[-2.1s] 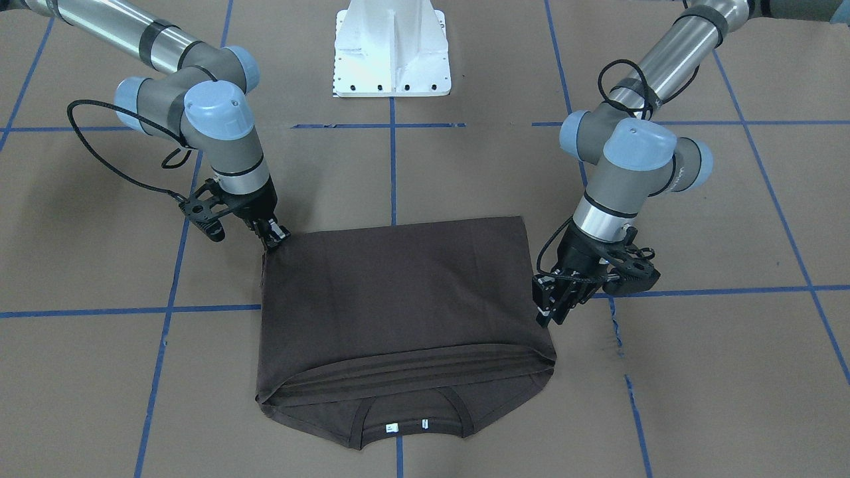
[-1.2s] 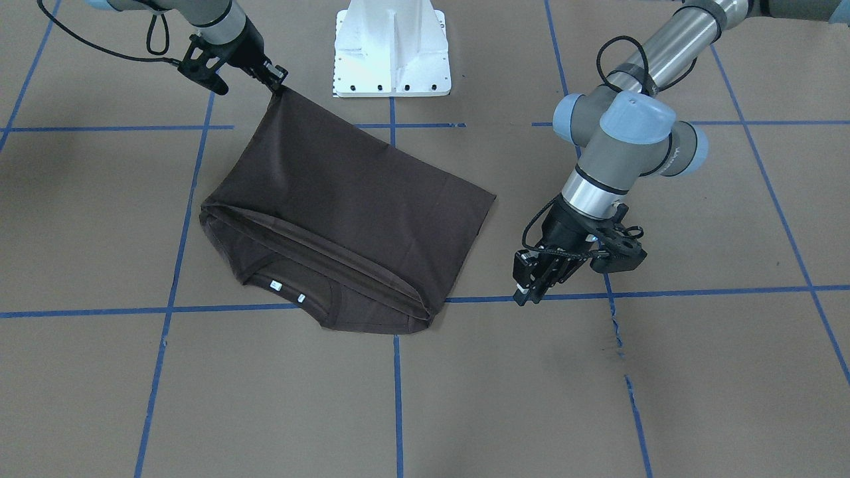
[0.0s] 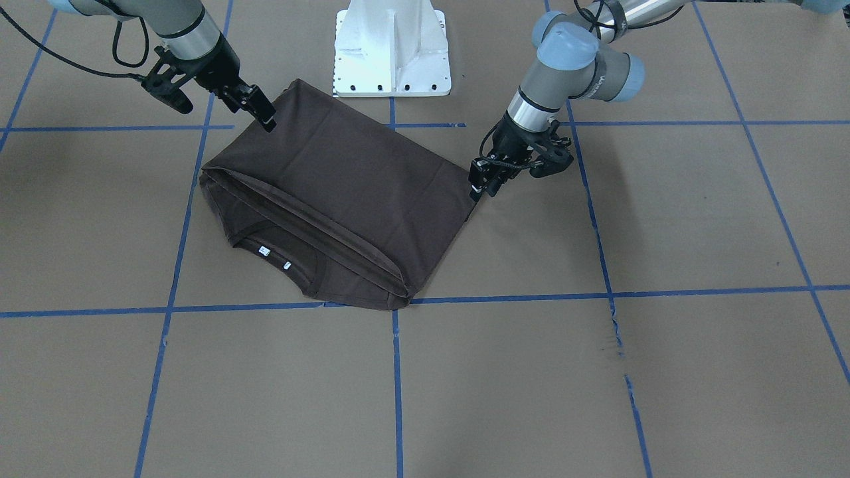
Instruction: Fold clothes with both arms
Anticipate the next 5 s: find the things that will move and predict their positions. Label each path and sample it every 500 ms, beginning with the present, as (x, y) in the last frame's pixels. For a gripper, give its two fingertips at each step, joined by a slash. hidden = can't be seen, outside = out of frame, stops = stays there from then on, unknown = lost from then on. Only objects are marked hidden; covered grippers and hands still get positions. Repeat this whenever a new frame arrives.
dark brown T-shirt: (339, 203) (339, 203) (339, 203) (339, 203) (341, 204) (356, 211) (371, 235) (387, 262) (397, 280) stops
robot's left gripper: (489, 196)/(474, 201) (484, 184)/(468, 191) (480, 175)/(464, 182) (477, 176)/(464, 181) (472, 180)/(469, 182) (485, 197)/(485, 197) (509, 264)/(508, 264) (492, 359)/(492, 359) (504, 337)/(491, 341) (524, 289)/(509, 292) (524, 286)/(509, 289)
robot's right gripper: (273, 130)/(241, 112) (271, 150)/(238, 133) (272, 155)/(239, 138) (271, 156)/(238, 139) (269, 156)/(236, 138) (268, 156)/(235, 138) (268, 156)/(235, 139) (284, 157)/(250, 142) (323, 173)/(285, 162) (361, 185)/(319, 179) (341, 193)/(299, 187)

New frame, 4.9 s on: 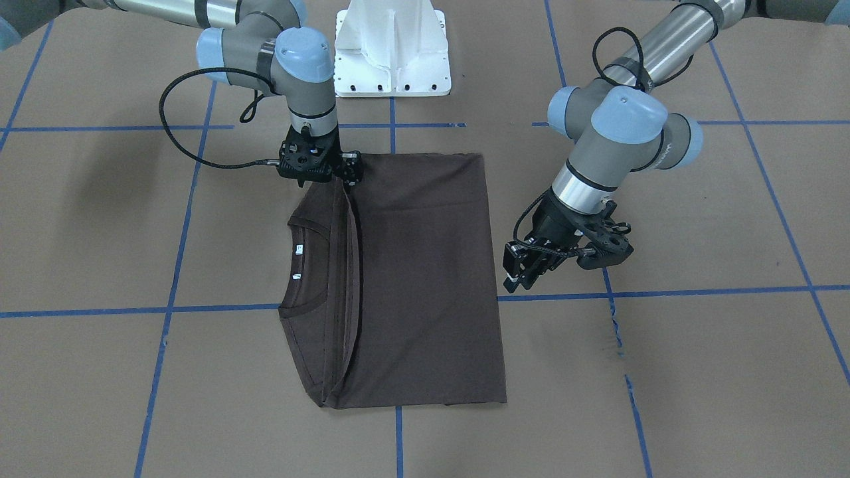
robot's left gripper: (524, 287)/(509, 289) (523, 285)/(508, 288) (522, 282)/(507, 284) (523, 280)/(508, 283) (522, 279)/(507, 282) (522, 279)/(507, 282) (522, 278)/(507, 281) (516, 266)/(501, 270) (473, 198)/(460, 200) (462, 152)/(451, 156) (468, 146)/(456, 150)
robot's right gripper: (347, 193)/(305, 187) (330, 177)/(286, 171) (347, 168)/(313, 155) (351, 170)/(332, 158) (353, 173)/(330, 158) (352, 171)/(329, 156) (344, 166)/(340, 164) (342, 161)/(342, 161) (334, 154)/(333, 154) stops

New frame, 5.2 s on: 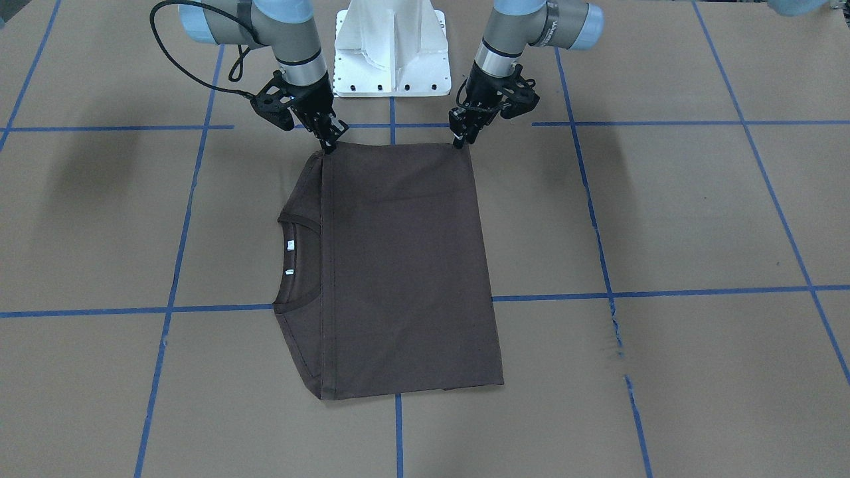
dark brown T-shirt: (392, 270) (392, 269) (391, 265) (387, 257) (382, 242) (375, 225) (373, 242) (374, 260) (377, 268) stops
robot's left gripper: (468, 145)/(456, 149) (466, 145)/(457, 148) (459, 144)/(458, 145) (454, 131)/(454, 132) (449, 96)/(449, 96) (446, 104)/(446, 104) (451, 153)/(450, 153) (475, 232)/(474, 232) (514, 320)/(485, 326) (570, 310)/(522, 310) (700, 292)/(648, 281)
robot's right gripper: (330, 154)/(329, 153) (330, 153)/(329, 152) (329, 153)/(328, 153) (327, 148)/(326, 147) (314, 104)/(313, 104) (311, 126)/(310, 126) (307, 179)/(306, 178) (316, 242)/(315, 241) (320, 340)/(296, 324) (259, 362)/(217, 337) (92, 361)/(40, 349)

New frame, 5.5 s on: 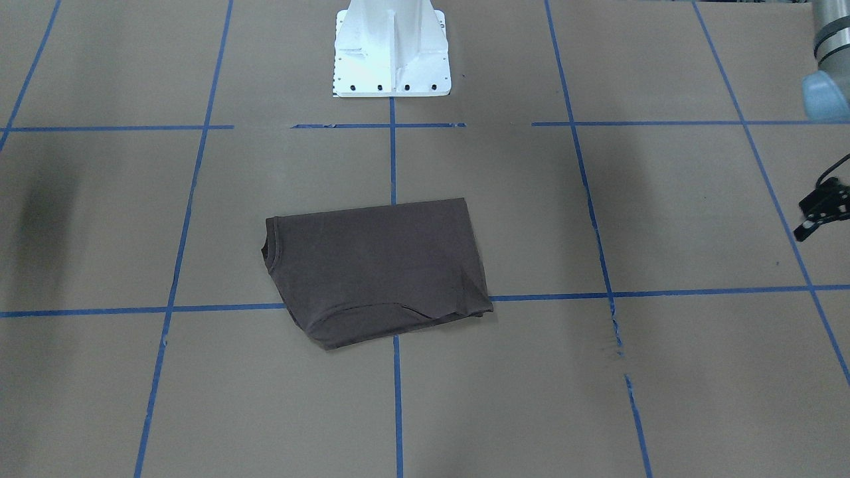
robot's left gripper: outside/(806, 233) outside outside outside outside outside outside outside outside outside outside/(849, 142)

